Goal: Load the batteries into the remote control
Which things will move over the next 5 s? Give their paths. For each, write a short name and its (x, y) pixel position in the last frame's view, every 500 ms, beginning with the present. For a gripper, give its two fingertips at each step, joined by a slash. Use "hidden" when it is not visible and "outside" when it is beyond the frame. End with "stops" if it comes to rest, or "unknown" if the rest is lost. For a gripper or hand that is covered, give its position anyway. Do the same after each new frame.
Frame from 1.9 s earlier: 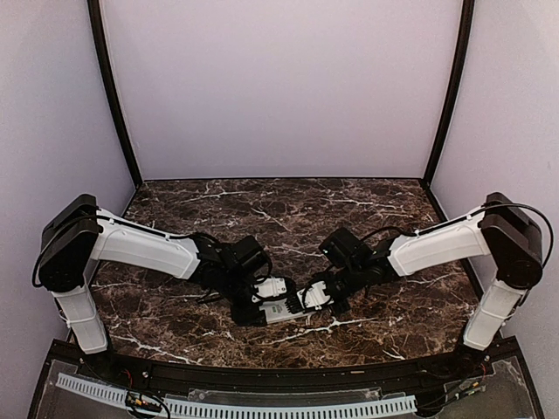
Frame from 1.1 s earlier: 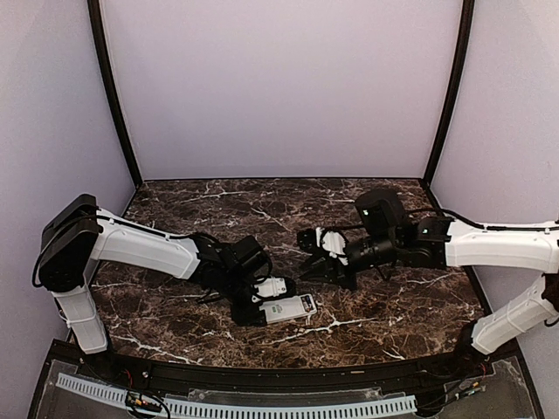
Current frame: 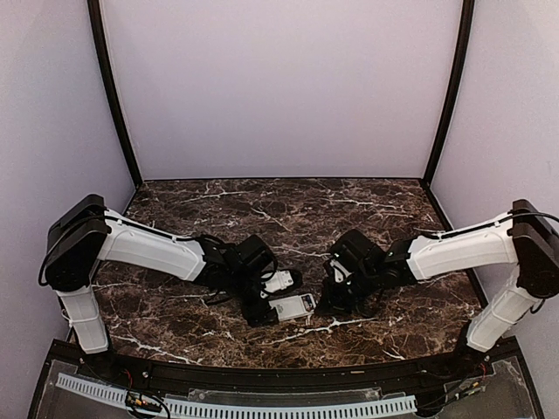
robot's left gripper: (267, 296)/(276, 321) (274, 297)/(281, 318) (276, 299)/(282, 317) (277, 299)/(283, 317) (277, 299)/(283, 317) (277, 299)/(283, 317) (277, 299)/(283, 317) (276, 299)/(282, 317) (277, 299)/(283, 317) (275, 296)/(283, 318) (270, 275)/(280, 303)
robot's right gripper: (315, 312)/(319, 313) (311, 311)/(313, 312) (314, 307)/(317, 308) (313, 300)/(315, 301) (314, 304)/(317, 305) (313, 302)/(314, 302) (312, 295)/(315, 296) (308, 292)/(308, 292) (312, 291)/(312, 291) (312, 297)/(312, 297) (312, 256)/(313, 257)

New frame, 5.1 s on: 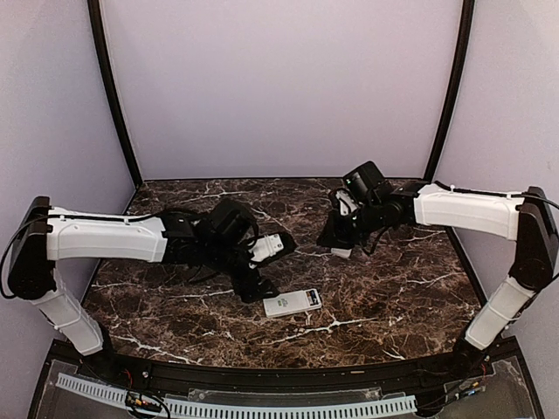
white battery cover: (341, 251) (341, 251) hidden hidden (331, 249) (295, 268) (278, 279) (273, 285) (274, 277) (280, 257) (278, 253)
robot's left gripper: (265, 265)/(277, 293) (234, 227)/(255, 250) (235, 233)/(256, 256) (235, 236)/(255, 258) (237, 232)/(256, 255) (238, 239)/(239, 281) (264, 262)/(258, 292) (263, 270)/(261, 282) (261, 272)/(260, 278) (272, 256)/(272, 260) (268, 253)/(268, 257)
robot's right gripper: (318, 242)/(322, 243) (328, 237)/(335, 233) (336, 255)/(341, 248) (340, 256)/(340, 256) (329, 253)/(329, 253) (293, 273)/(293, 273) (275, 287)/(274, 287) (270, 290)/(270, 290) (271, 287)/(270, 276) (291, 256)/(292, 226) (279, 251)/(280, 234)

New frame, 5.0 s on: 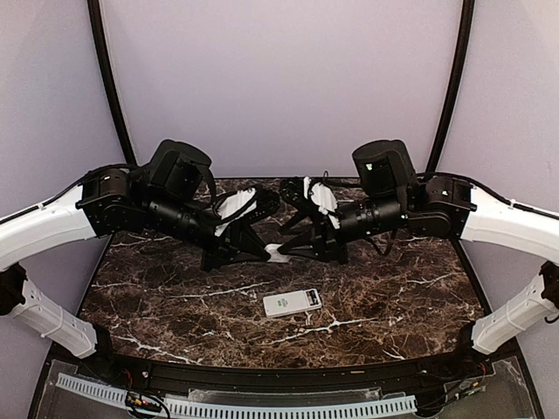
white battery cover: (278, 253) (276, 254) (275, 250) (275, 250) (272, 255) (270, 212) (273, 175) (272, 173) (281, 168) (275, 176) (273, 187)
robot's left gripper: (268, 253)/(268, 257) (266, 255)/(267, 259) (263, 251)/(263, 254) (263, 251)/(263, 255) (260, 253)/(260, 257) (246, 209)/(250, 252) (258, 178)/(260, 189) (269, 175)/(267, 187) (261, 176)/(254, 200) (272, 179)/(269, 189) (267, 183)/(267, 184)
robot's right gripper: (279, 251)/(280, 234) (277, 257)/(277, 247) (281, 257)/(281, 250) (280, 257)/(280, 247) (278, 260)/(278, 257) (279, 222)/(279, 219) (280, 182)/(280, 179) (279, 181)/(279, 178) (290, 177)/(290, 174) (282, 186)/(283, 182) (279, 208)/(281, 189)

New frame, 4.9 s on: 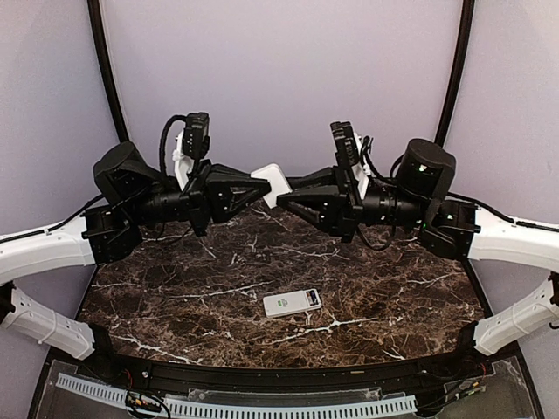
white battery cover: (272, 185) (283, 202) (286, 211) (286, 212) (287, 213) (287, 215) (289, 216) (306, 230) (323, 259) (327, 279) (322, 279)
robot's left gripper: (268, 182)/(268, 183) (278, 195)/(278, 195) (286, 208)/(286, 209) (286, 209)/(286, 209) (287, 209)/(287, 209) (286, 211)/(287, 211) (285, 210)/(286, 211) (272, 209)/(282, 219) (258, 276)/(270, 306) (271, 291)/(276, 319) (266, 290)/(268, 308)
robot's right gripper: (278, 199)/(279, 189) (297, 241)/(299, 181) (288, 240)/(287, 188) (286, 236)/(285, 195) (284, 235)/(283, 191) (283, 231)/(281, 199) (283, 232)/(282, 201) (297, 236)/(294, 207) (326, 273)/(322, 250) (328, 292)/(323, 272) (322, 291)/(318, 272)

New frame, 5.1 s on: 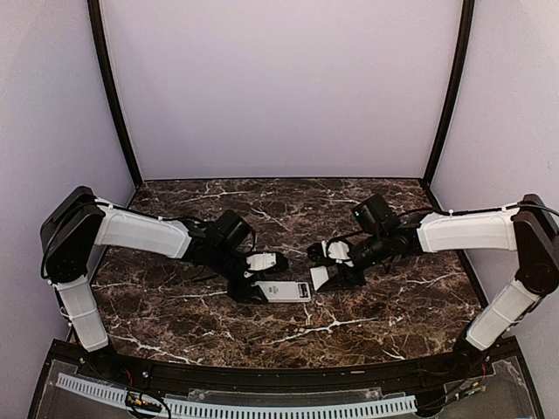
white remote control: (283, 292) (268, 297) (263, 299) stops
white battery cover: (320, 278) (306, 278) (298, 288) (295, 290) (292, 296) (292, 298) stops
small black battery: (303, 293) (287, 301) (282, 303) stops
robot's left gripper: (265, 284)/(266, 302) (248, 289)/(241, 311) (244, 269)/(244, 302) (218, 278)/(240, 278) (225, 290)/(241, 287) (225, 291)/(241, 287) (225, 291)/(241, 287) (227, 290)/(243, 287) (227, 290)/(243, 287) (227, 290)/(244, 287) (222, 290)/(241, 288)
robot's right gripper: (320, 289)/(316, 269) (301, 293)/(300, 274) (294, 299)/(295, 281) (292, 300)/(293, 283) (288, 308)/(289, 290) (287, 307)/(289, 290) (288, 311)/(289, 294) (286, 309)/(288, 292) (285, 311)/(286, 292) (284, 317)/(285, 287) (273, 261)/(283, 231)

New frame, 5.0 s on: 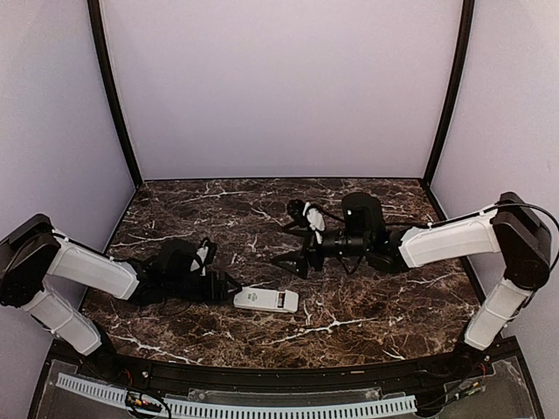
robot's left gripper: (222, 290)/(241, 288) (214, 286)/(233, 284) (207, 274)/(229, 273) (211, 286)/(230, 286) (218, 294)/(235, 293) (222, 296)/(236, 295) stops
robot's right gripper: (273, 261)/(283, 231) (308, 199)/(330, 182) (341, 149)/(367, 148) (305, 288)/(318, 291) (293, 300)/(304, 304) (289, 301)/(298, 304) (285, 300)/(293, 303) (283, 301)/(291, 304) (282, 299)/(295, 303) (281, 288)/(281, 288) (278, 293)/(278, 293)

